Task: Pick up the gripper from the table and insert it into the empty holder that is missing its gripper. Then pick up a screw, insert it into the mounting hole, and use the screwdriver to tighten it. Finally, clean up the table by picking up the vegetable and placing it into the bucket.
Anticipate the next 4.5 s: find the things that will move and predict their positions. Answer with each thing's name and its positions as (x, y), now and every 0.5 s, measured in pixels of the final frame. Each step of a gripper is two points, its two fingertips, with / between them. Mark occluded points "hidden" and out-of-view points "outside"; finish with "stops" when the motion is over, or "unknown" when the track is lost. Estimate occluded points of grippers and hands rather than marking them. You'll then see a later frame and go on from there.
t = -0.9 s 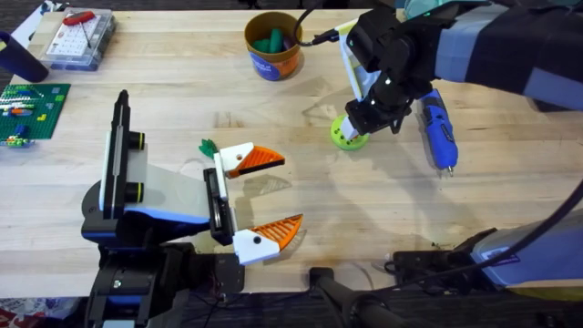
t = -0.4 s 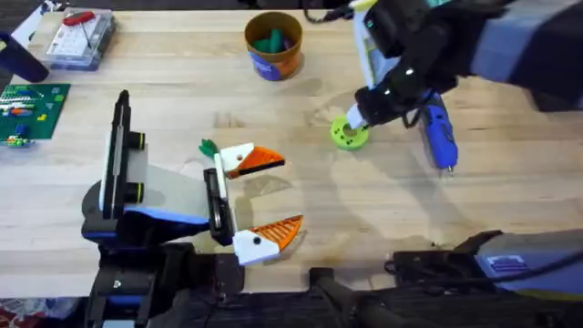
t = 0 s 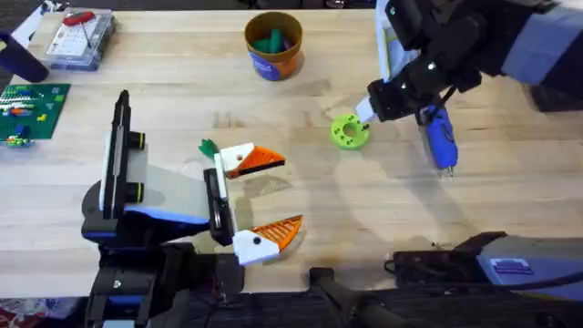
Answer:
small black screw: (365, 127) hidden hidden hidden hidden hidden hidden (372, 72) hidden hidden
robot's right gripper: (371, 117)/(383, 114) (368, 129)/(379, 127) (364, 128)/(375, 126) (363, 128)/(374, 126) (365, 127)/(371, 126) (368, 127)/(368, 127) (371, 129)/(371, 129) (383, 78)/(383, 78) (329, 80)/(329, 80) (289, 118)/(289, 118)

